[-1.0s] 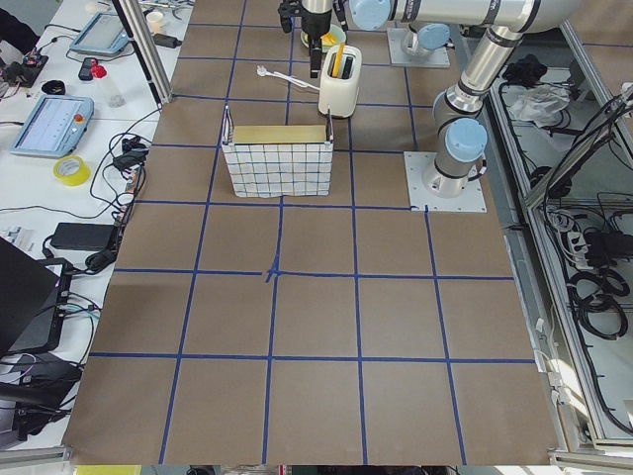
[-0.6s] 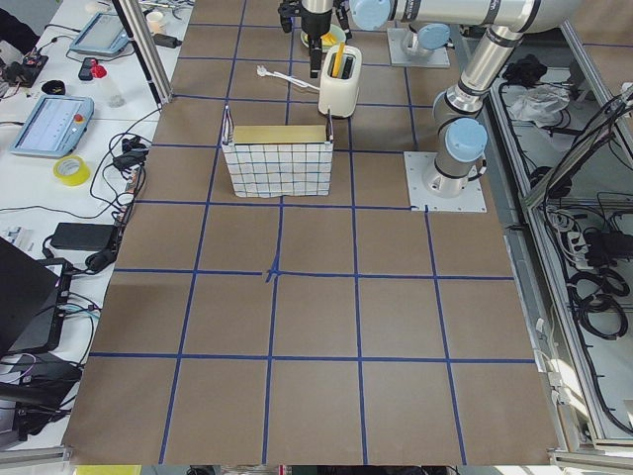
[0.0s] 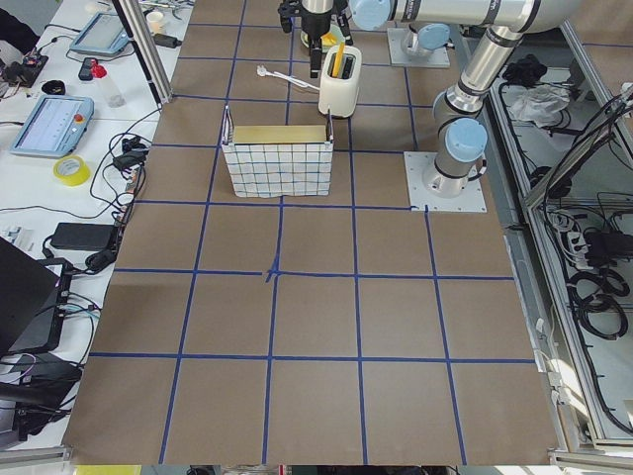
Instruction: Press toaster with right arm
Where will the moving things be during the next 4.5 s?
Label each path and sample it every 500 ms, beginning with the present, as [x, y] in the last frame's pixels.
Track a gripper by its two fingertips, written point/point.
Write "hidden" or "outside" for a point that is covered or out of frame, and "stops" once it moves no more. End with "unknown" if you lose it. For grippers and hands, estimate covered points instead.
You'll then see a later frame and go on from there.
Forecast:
right gripper: [349, 46]/[350, 45] [347, 47]/[348, 46] [346, 49]/[347, 48] [345, 50]/[346, 49] [342, 49]/[343, 48] [339, 45]/[340, 44] [333, 40]/[334, 39] [326, 33]/[327, 32] [323, 31]/[324, 30] [321, 30]/[322, 29]

